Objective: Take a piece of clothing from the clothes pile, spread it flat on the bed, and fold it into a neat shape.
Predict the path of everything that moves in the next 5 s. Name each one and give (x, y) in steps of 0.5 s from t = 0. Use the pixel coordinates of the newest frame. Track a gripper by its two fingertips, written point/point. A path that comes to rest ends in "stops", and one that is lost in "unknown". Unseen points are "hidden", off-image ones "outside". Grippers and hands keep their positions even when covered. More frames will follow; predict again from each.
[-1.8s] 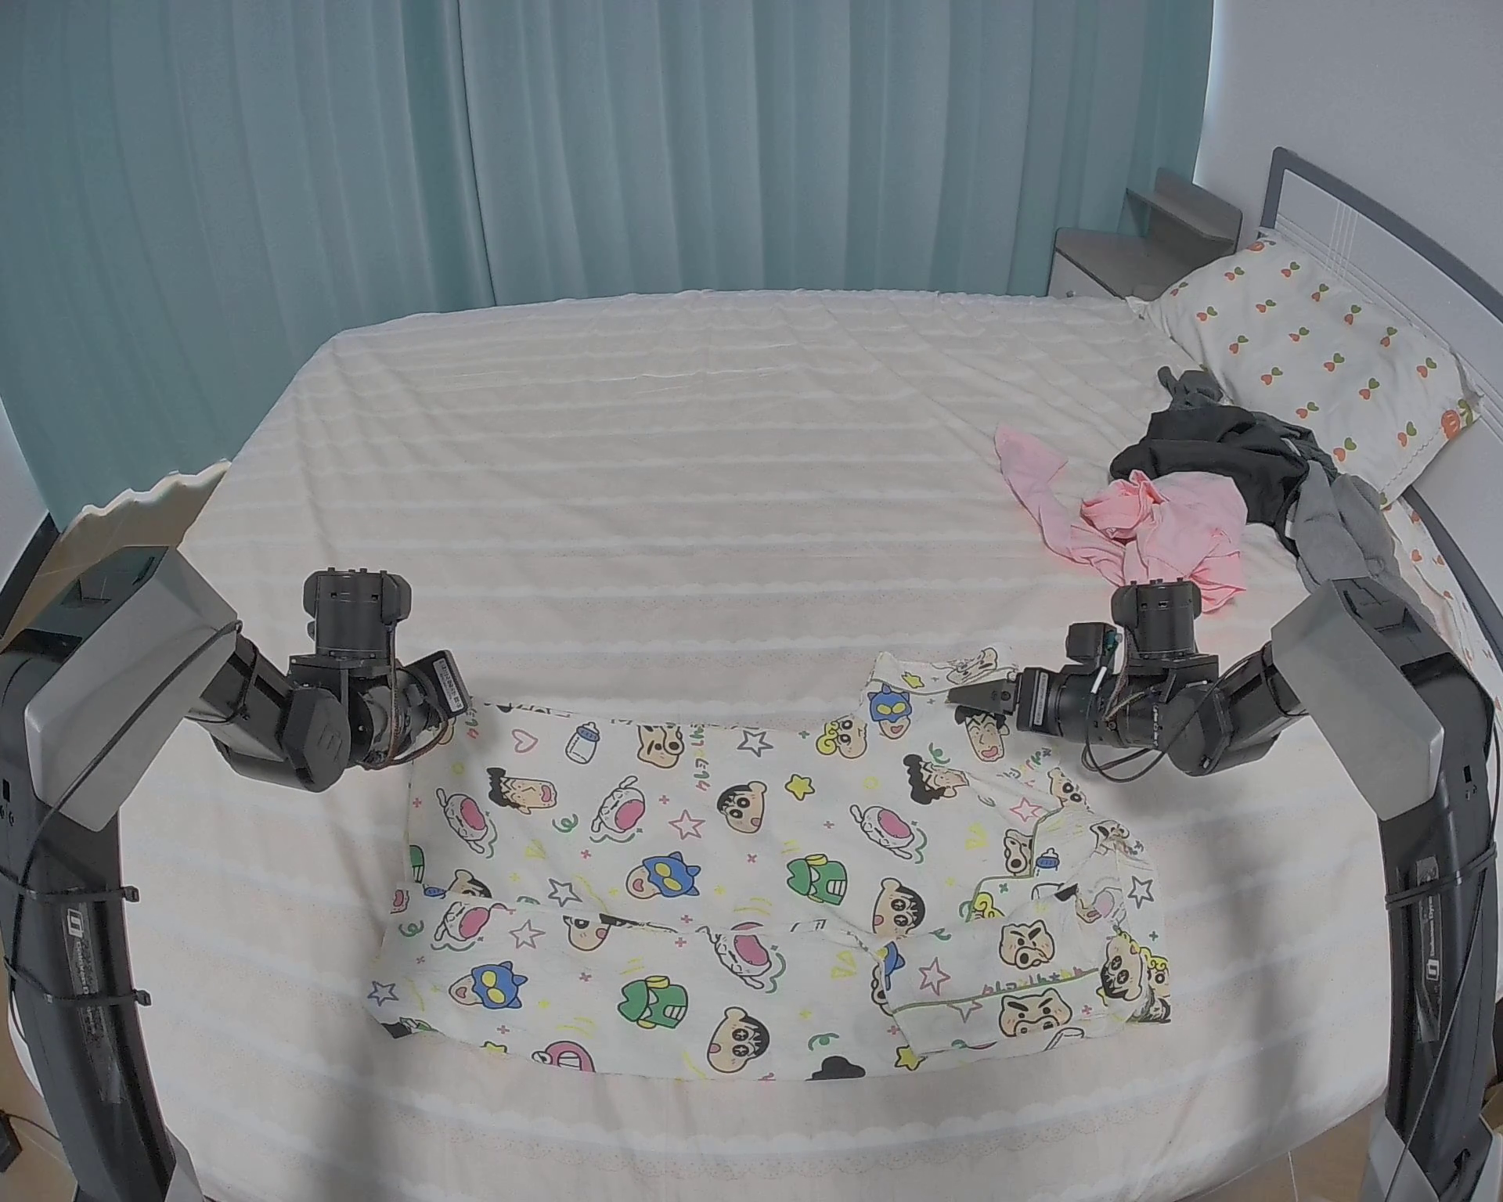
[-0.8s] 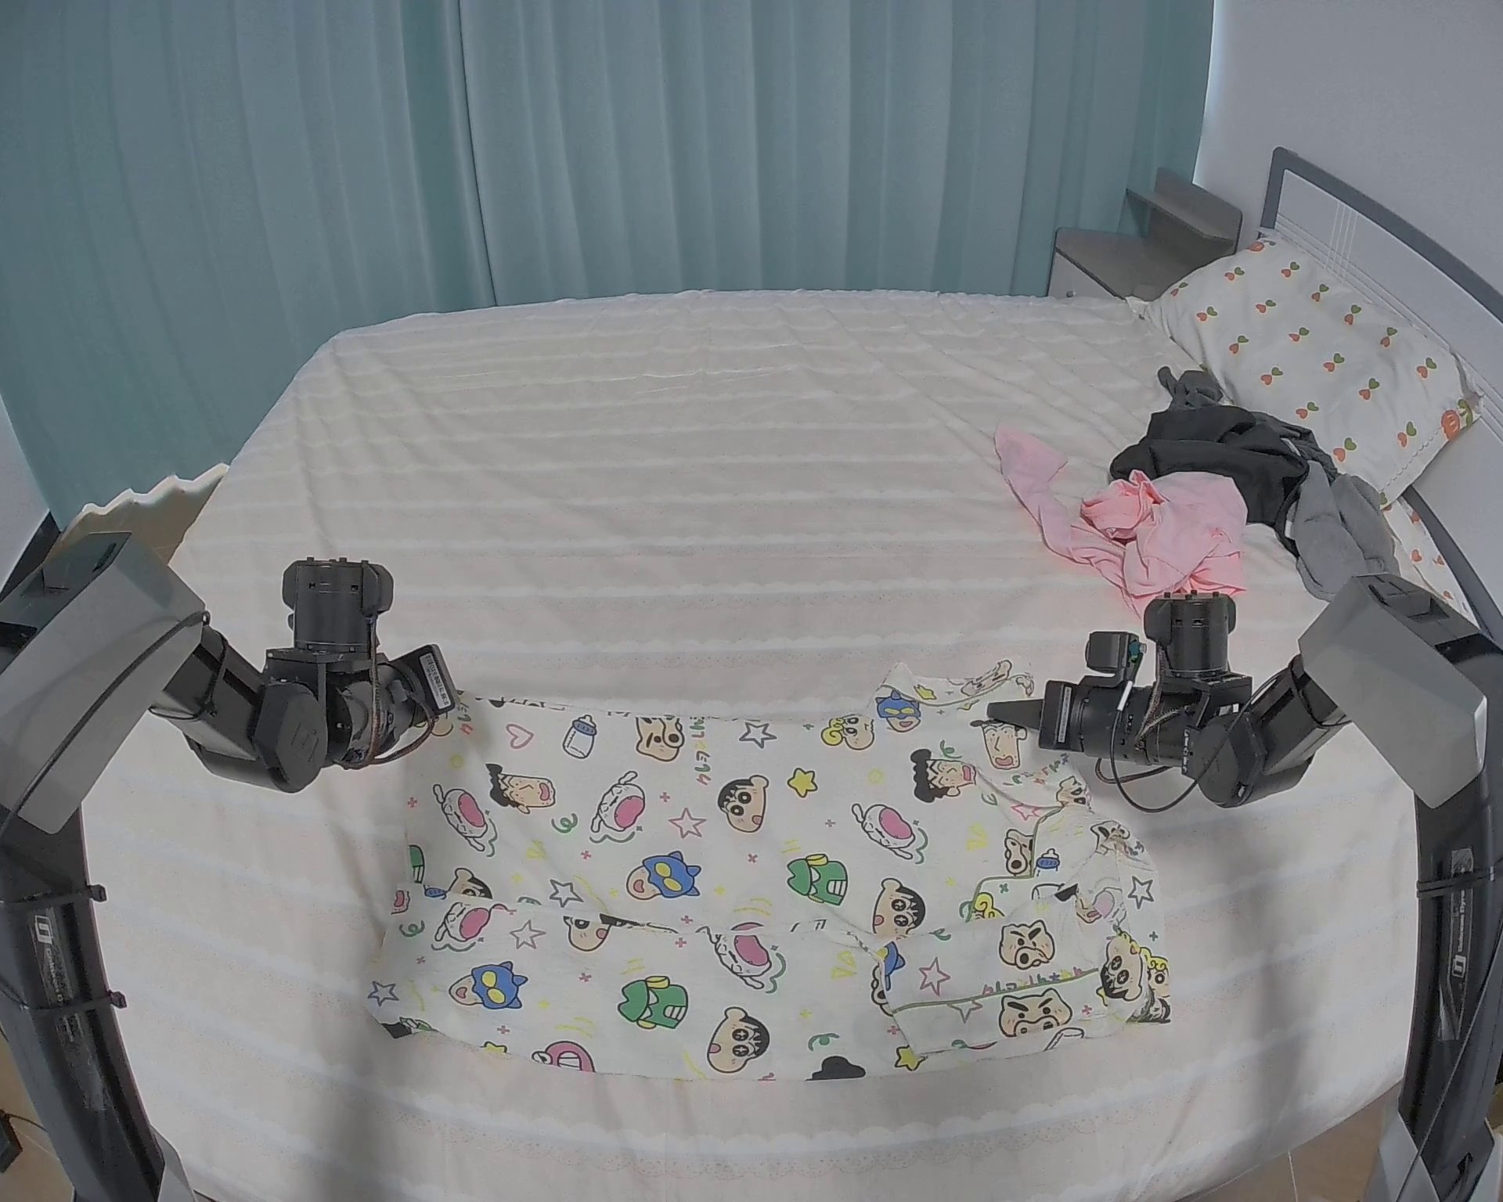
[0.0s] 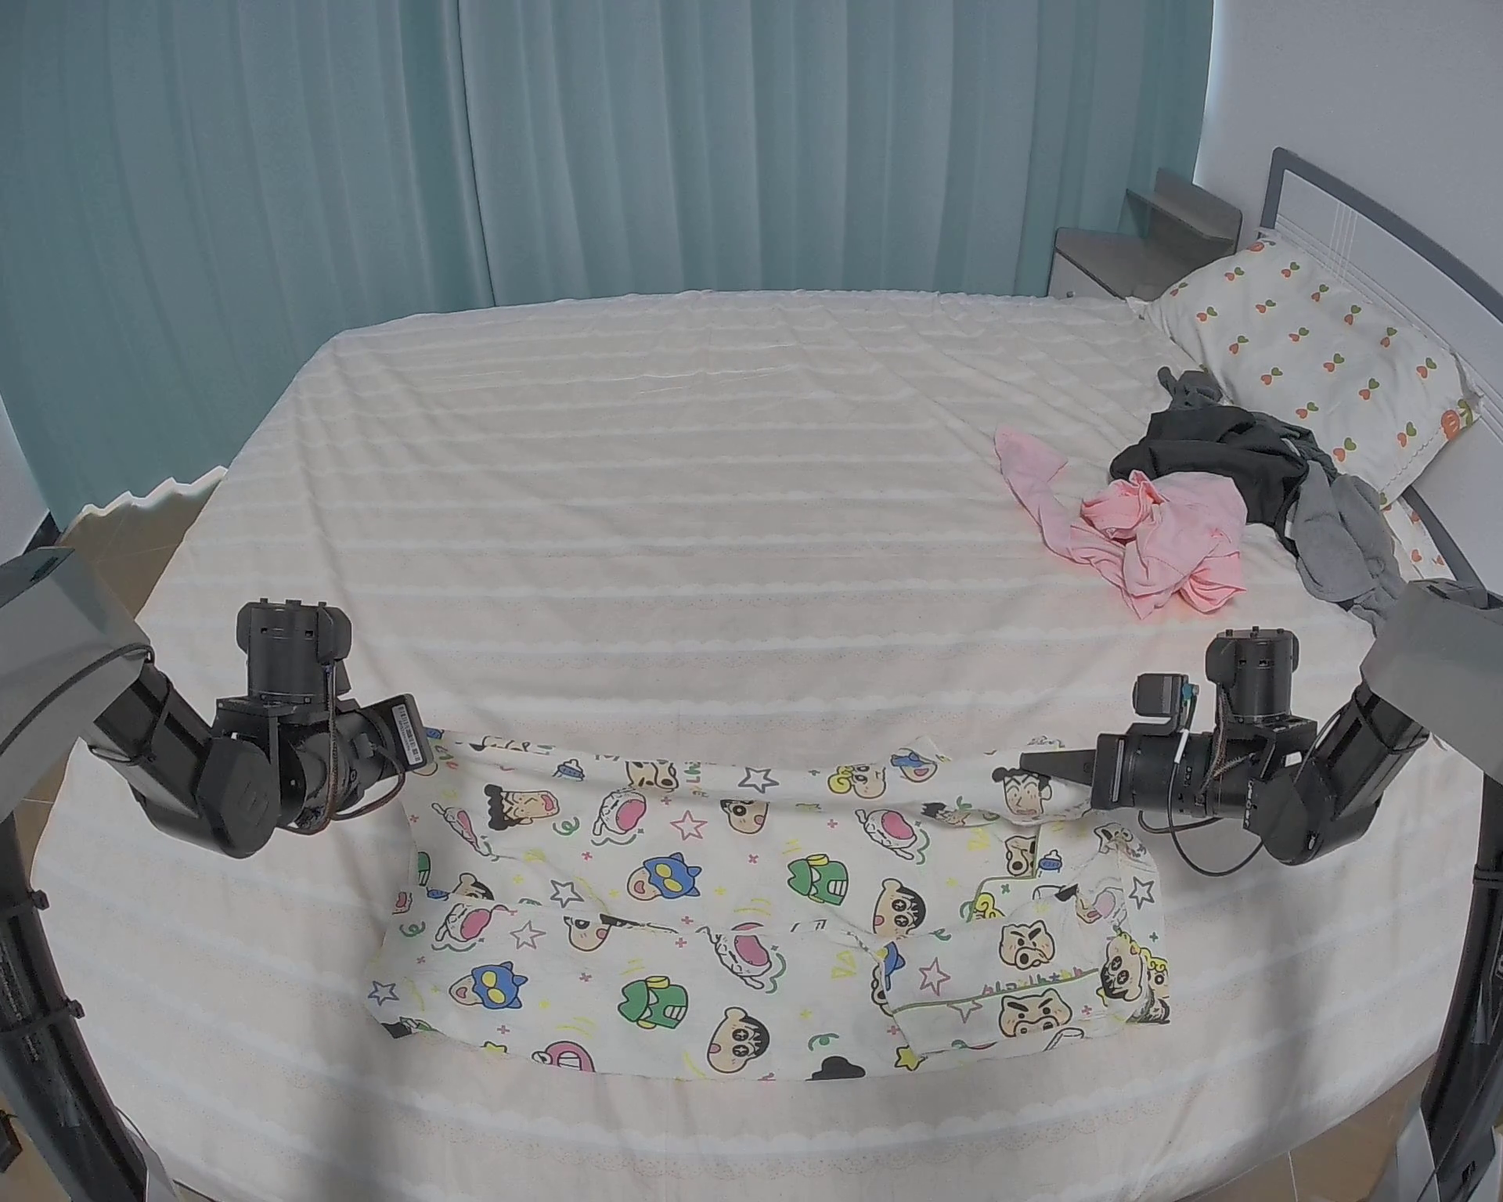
white cartoon-print shirt: (773, 904) (773, 930) (773, 935) stops
robot's left gripper: (397, 736)/(402, 735) (388, 793)/(393, 792) (395, 878)/(400, 877) (361, 933)/(455, 925) (337, 913)/(418, 880) (342, 909)/(405, 852) (417, 968)/(476, 879) (373, 932)/(455, 863) (353, 893)/(437, 814) (435, 961)/(512, 873) (460, 954)/(521, 857)
robot's right gripper: (1023, 760)/(1025, 760) (1032, 827)/(1034, 826) (1040, 879)/(1043, 878) (1022, 921)/(1076, 901) (1089, 901)/(1142, 885) (1129, 824)/(1169, 848) (1142, 814)/(1181, 845) (1142, 814)/(1180, 841) (1143, 820)/(1181, 845) (1140, 829)/(1178, 853) (1137, 843)/(1176, 863)

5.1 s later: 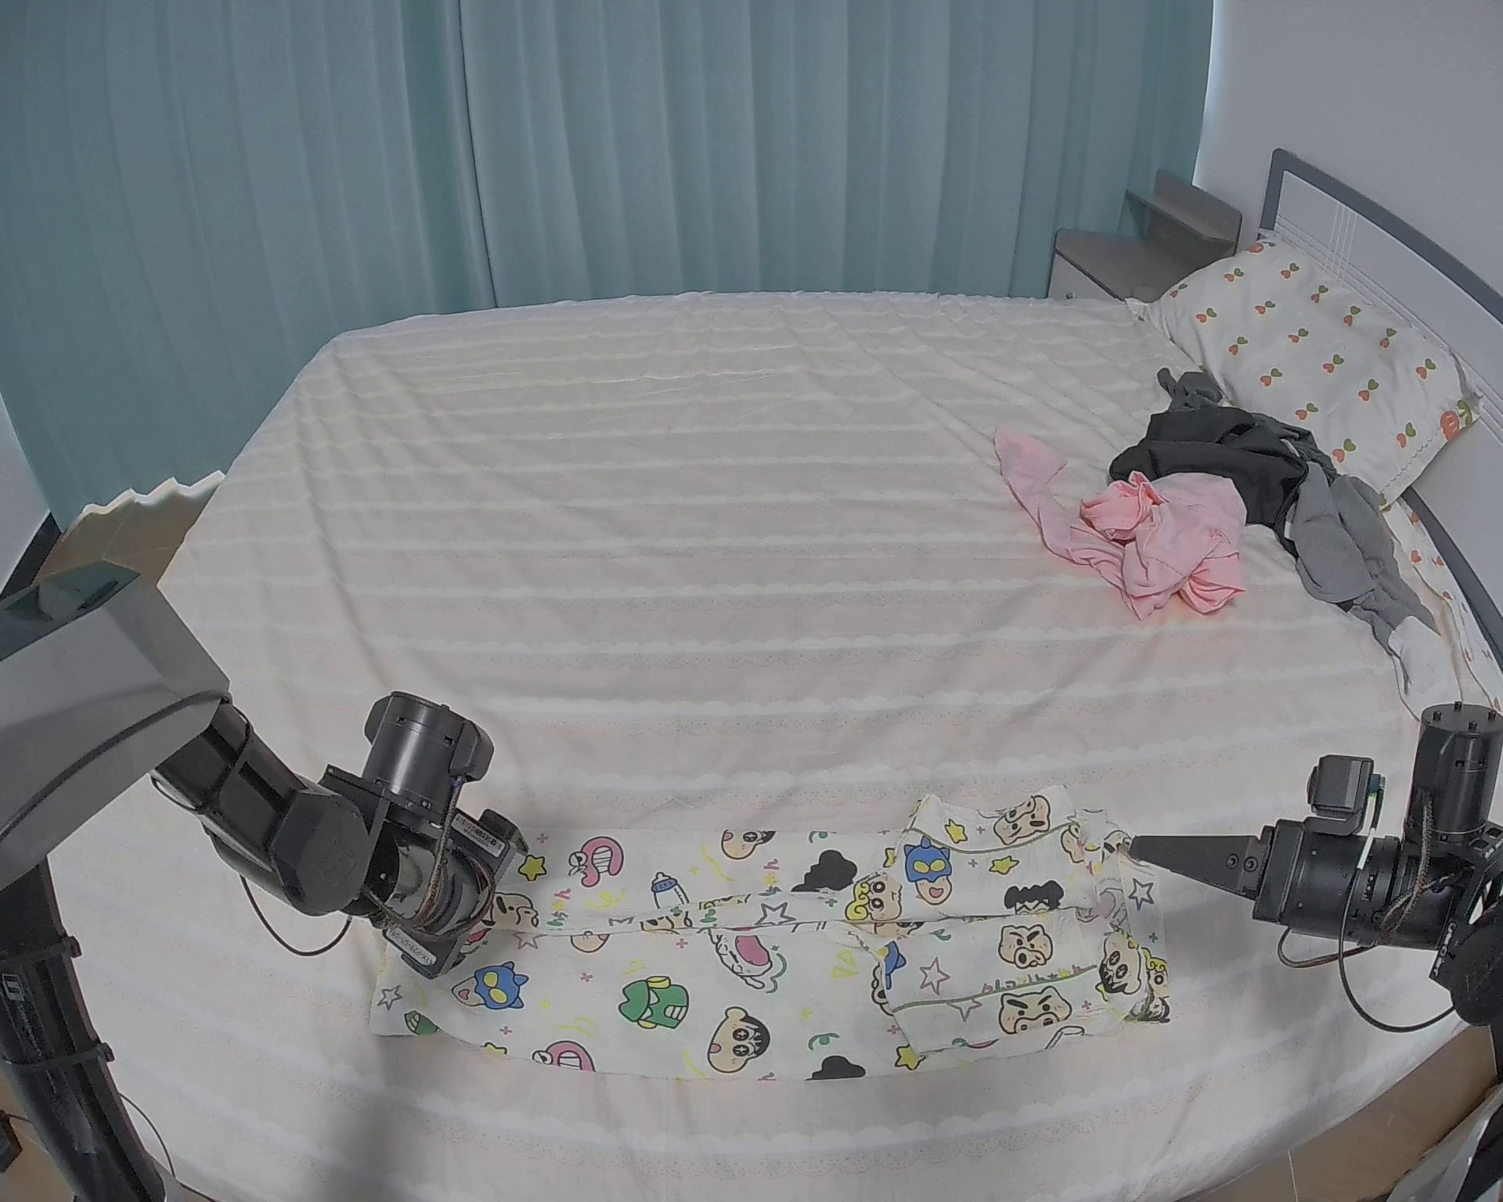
robot's left gripper: (462, 953)/(520, 855) (468, 922)/(472, 915) (455, 875)/(458, 871) (460, 798)/(463, 795) (445, 793)/(449, 791) (456, 875)/(461, 873) (455, 937)/(460, 935) (460, 953)/(465, 952) (437, 931)/(441, 929) (418, 958)/(499, 934) (346, 911)/(434, 865)
robot's right gripper: (1136, 846)/(1174, 864) (1128, 857)/(1167, 872) (1127, 860)/(1165, 873) (1126, 860)/(1165, 874) (1127, 859)/(1166, 872) (1127, 859)/(1165, 873) (1122, 868)/(1161, 880) stops

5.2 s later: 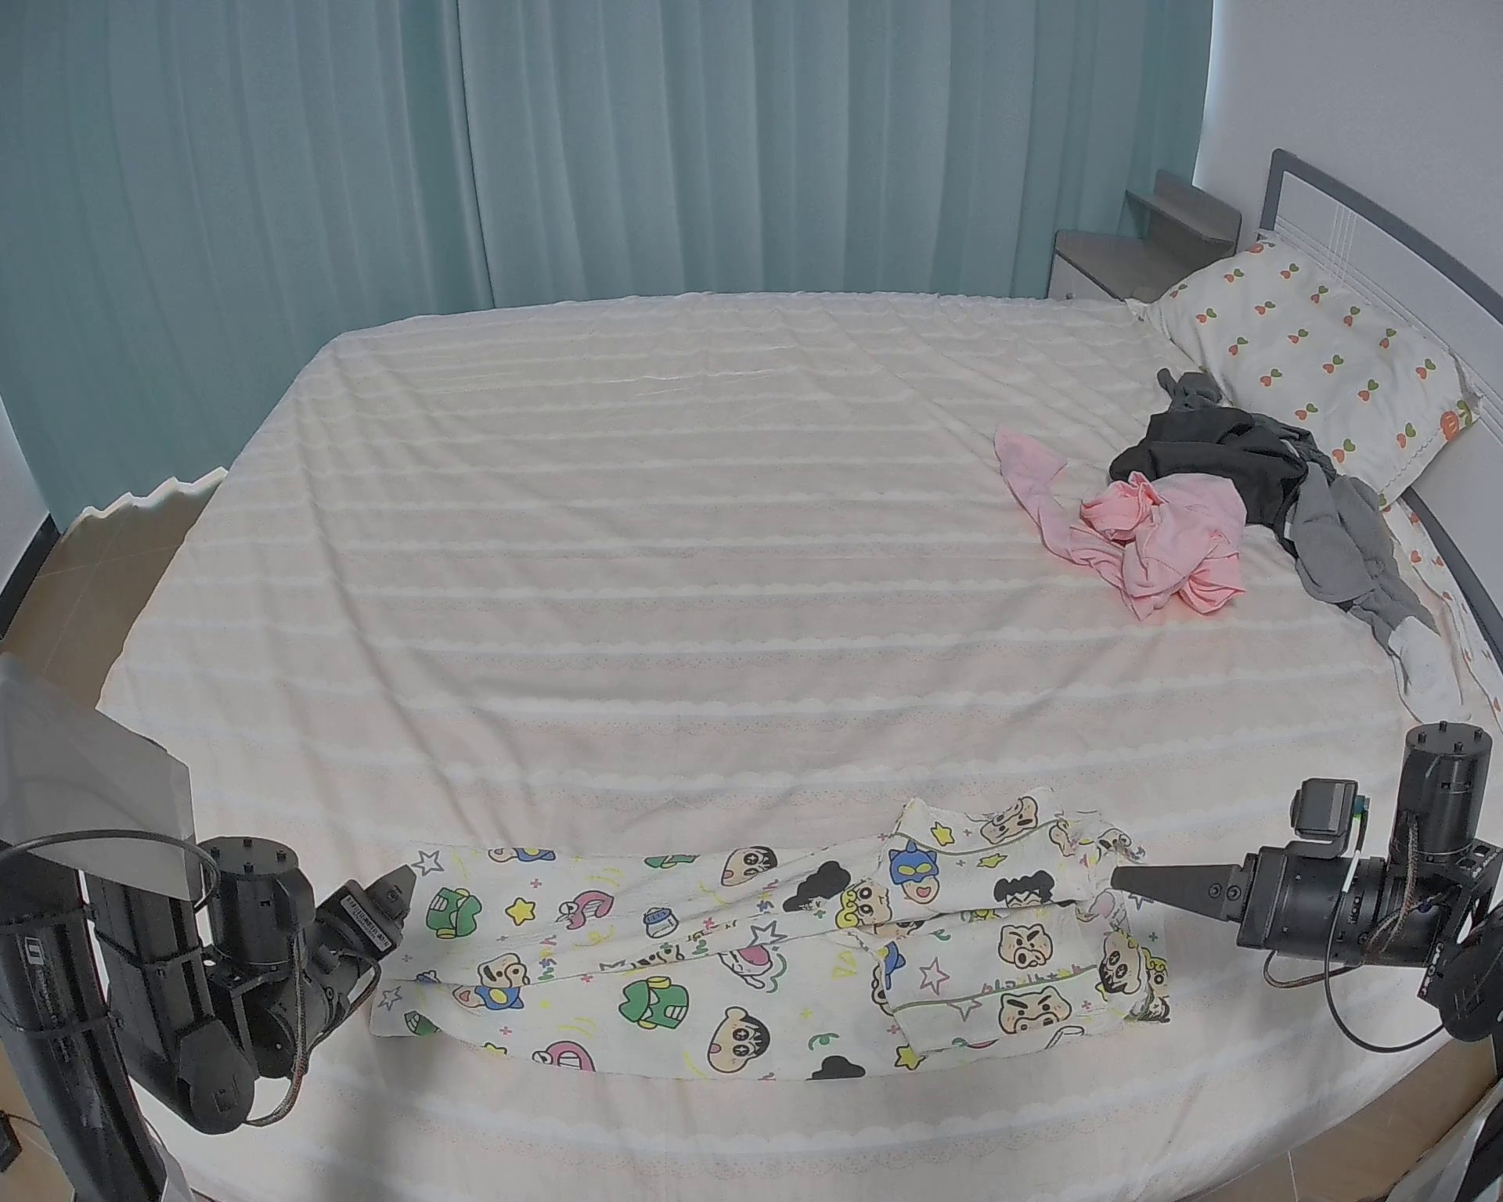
robot's left gripper: (328, 936)/(404, 876) (377, 926)/(430, 850) (386, 917)/(393, 818) (370, 924)/(373, 823) (372, 925)/(376, 825) (376, 934)/(384, 837) (388, 934)/(406, 842) (371, 897)/(427, 850) (393, 902)/(460, 873) (392, 904)/(465, 893) (395, 911)/(468, 898)
robot's right gripper: (1116, 876)/(1157, 889) (1112, 860)/(1152, 876) (1034, 763)/(1095, 800) (995, 802)/(1065, 830) (1034, 869)/(1038, 869) (1063, 880)/(1067, 880) (1038, 880)/(1117, 888) (1083, 916)/(1160, 917) (1098, 968)/(1169, 958) (1097, 981)/(1169, 969) (1097, 987)/(1168, 974)

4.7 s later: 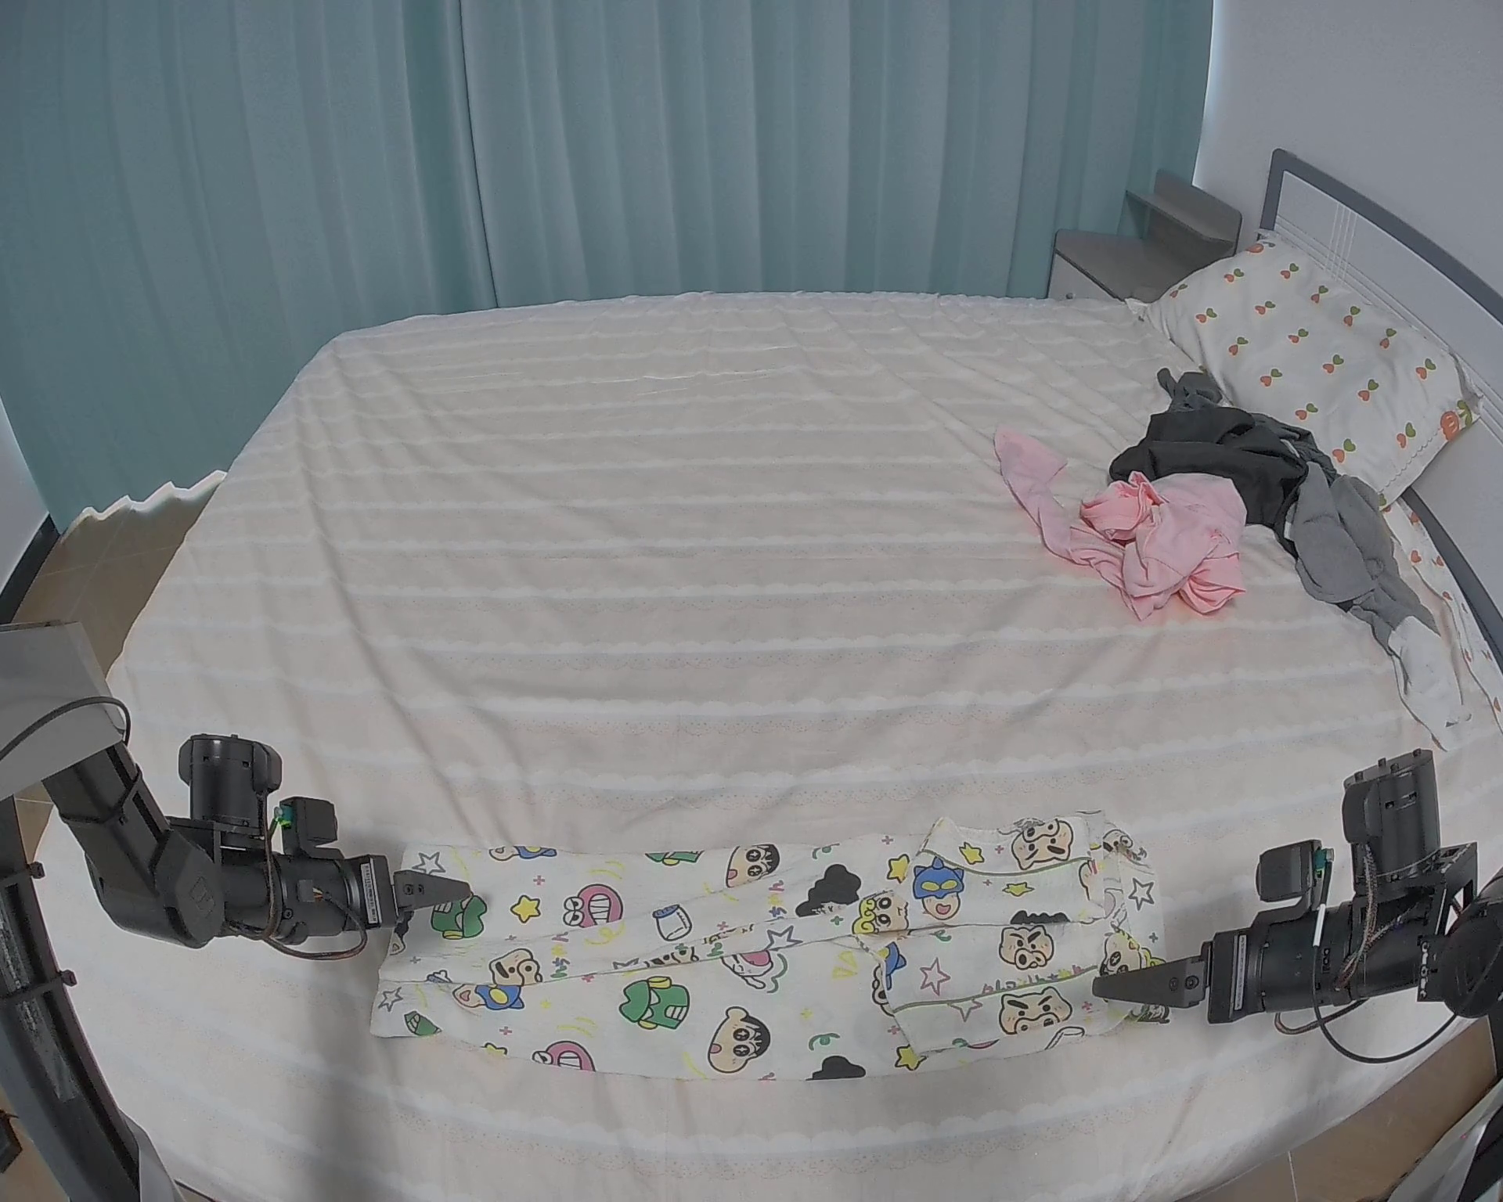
white cartoon-print shirt: (773, 953) (773, 953) (773, 953) (770, 951) (768, 948) (768, 946) (768, 946) (768, 946) (747, 945) (695, 941) (643, 938)
robot's left gripper: (391, 903)/(464, 891) (409, 909)/(450, 902) (422, 896)/(425, 895) (415, 847)/(419, 845) (412, 840)/(416, 838) (414, 856)/(424, 852) (364, 889)/(434, 862) (407, 922)/(484, 905) (456, 944)/(462, 943) (408, 929)/(413, 928) (316, 886)/(321, 884)

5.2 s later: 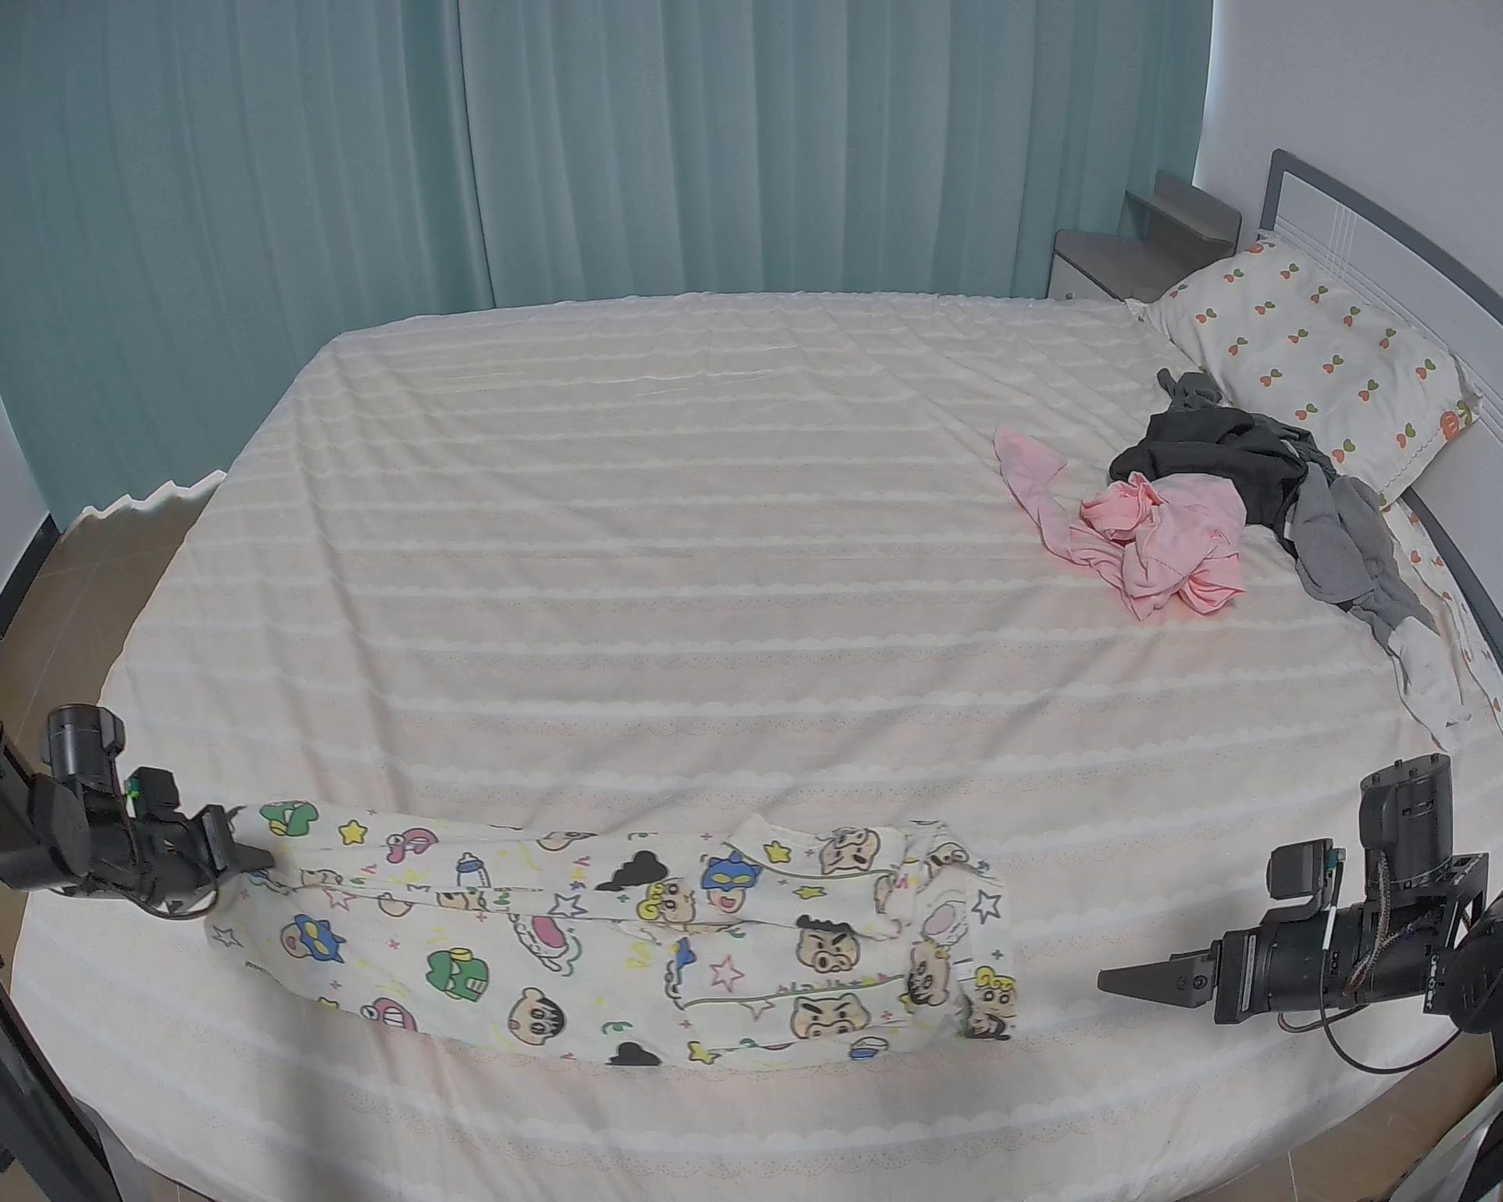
white cartoon-print shirt: (622, 937) (545, 925) (521, 917) (589, 917) (646, 930) (646, 930) (649, 909) (661, 885) (712, 885) (740, 890) (751, 898)
robot's left gripper: (268, 866)/(272, 863) (150, 809)/(153, 805) (259, 790)/(264, 786) (526, 788)/(534, 785) (686, 851)/(705, 845) (621, 856)/(747, 810) (482, 911)/(582, 833) (453, 898)/(534, 810) (437, 898)/(514, 808) (437, 903)/(514, 815) (437, 908)/(515, 821)
robot's right gripper: (1102, 979)/(1172, 963) (1107, 971)/(1175, 956) (1111, 964)/(1179, 950) (1114, 960)/(1182, 947) (1114, 961)/(1182, 946) (1114, 965)/(1182, 949) (1105, 983)/(1173, 964) (1066, 989)/(1136, 962) (917, 940)/(1002, 915) (856, 957)/(946, 934) (875, 966)/(927, 952)

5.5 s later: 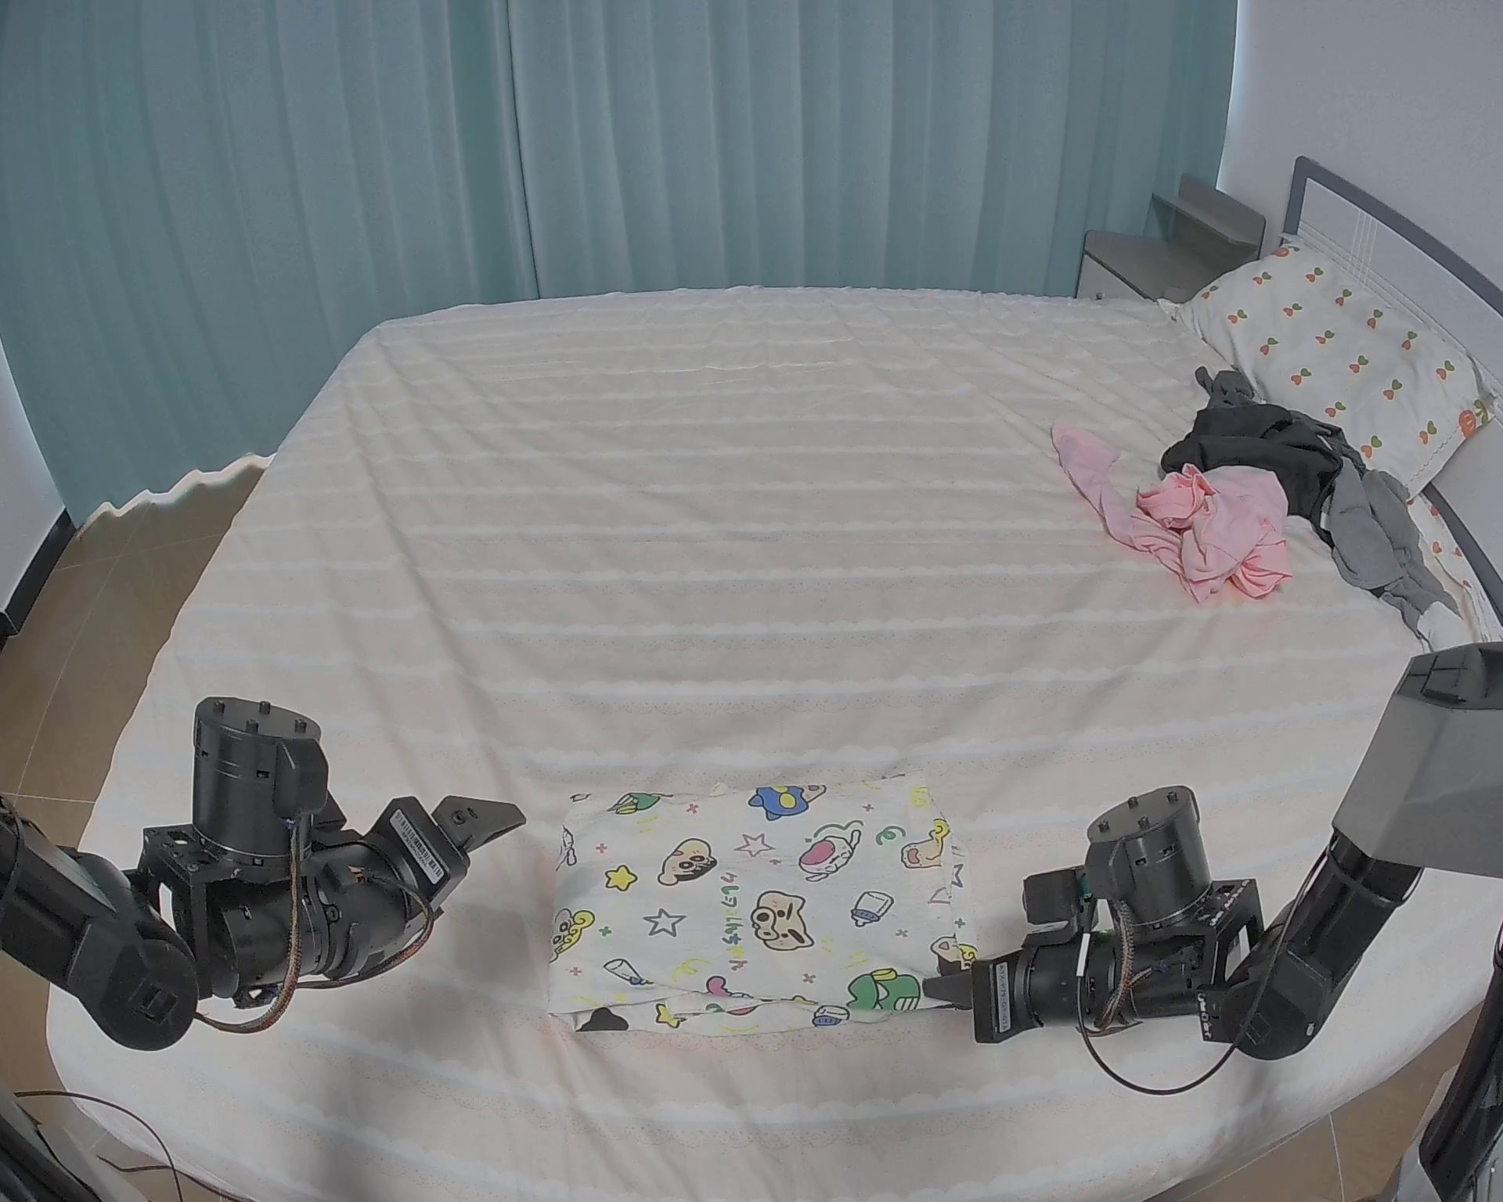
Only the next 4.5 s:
robot's left gripper: (438, 908)/(516, 822) (438, 911)/(517, 824) (443, 912)/(522, 826) (503, 960)/(572, 875) (478, 959)/(517, 874) (470, 960)/(513, 874) (472, 963)/(515, 878) (454, 919)/(510, 842) (514, 901)/(590, 846) (547, 916)/(623, 870)
robot's right gripper: (926, 984)/(931, 983) (942, 1016)/(946, 1014) (930, 979)/(1019, 959) (882, 773)/(972, 784) (847, 784)/(937, 797) (877, 803)/(882, 804) (893, 801)/(898, 802) (895, 809)/(985, 824) (914, 896)/(1004, 900) (893, 918)/(979, 924)

